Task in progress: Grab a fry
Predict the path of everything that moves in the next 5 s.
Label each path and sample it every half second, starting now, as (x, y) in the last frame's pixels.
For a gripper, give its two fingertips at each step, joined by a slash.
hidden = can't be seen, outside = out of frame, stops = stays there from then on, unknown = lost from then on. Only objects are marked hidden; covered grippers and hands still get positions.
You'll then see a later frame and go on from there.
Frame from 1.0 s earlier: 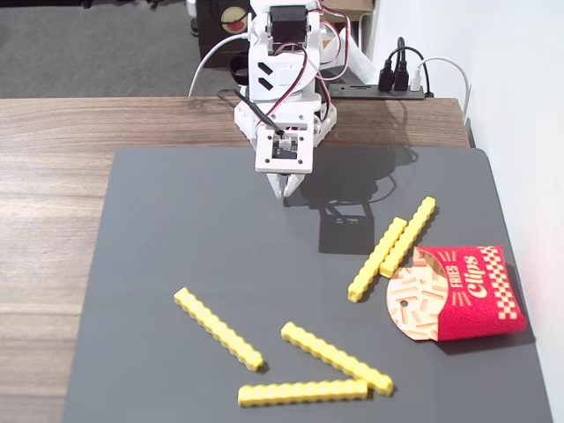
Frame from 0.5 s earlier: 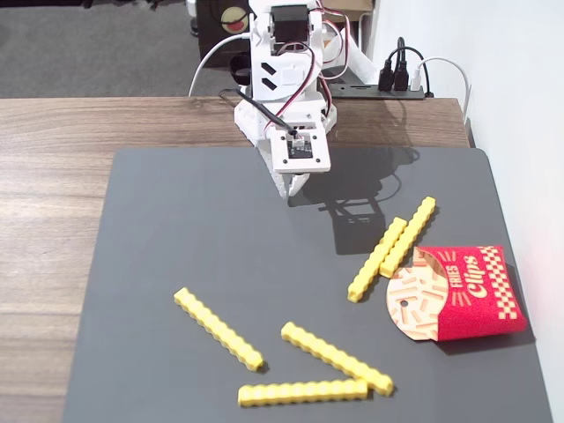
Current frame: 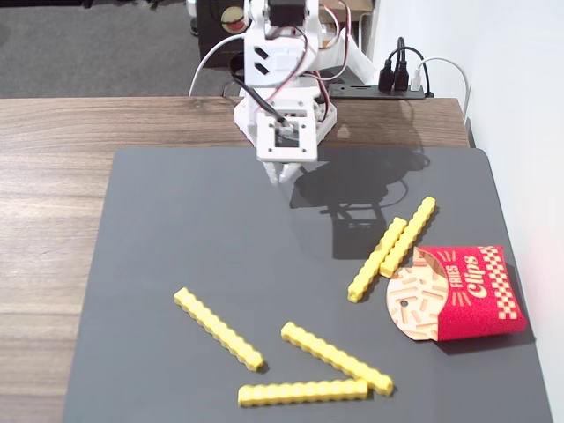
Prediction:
yellow crinkle fry: (219, 329) (219, 329) (219, 329) (219, 329) (219, 329) (219, 329) (219, 329) (219, 329) (205, 336) (195, 313) (269, 272)
gripper: (277, 181)/(277, 181) (233, 182)/(233, 182) (184, 195)/(184, 195) (158, 229)/(158, 229) (152, 270)/(167, 268) (169, 301)/(215, 287) (180, 311)/(225, 296) (183, 314)/(211, 305) (185, 317)/(192, 315) (192, 292)/(200, 292) (261, 249)/(269, 249)

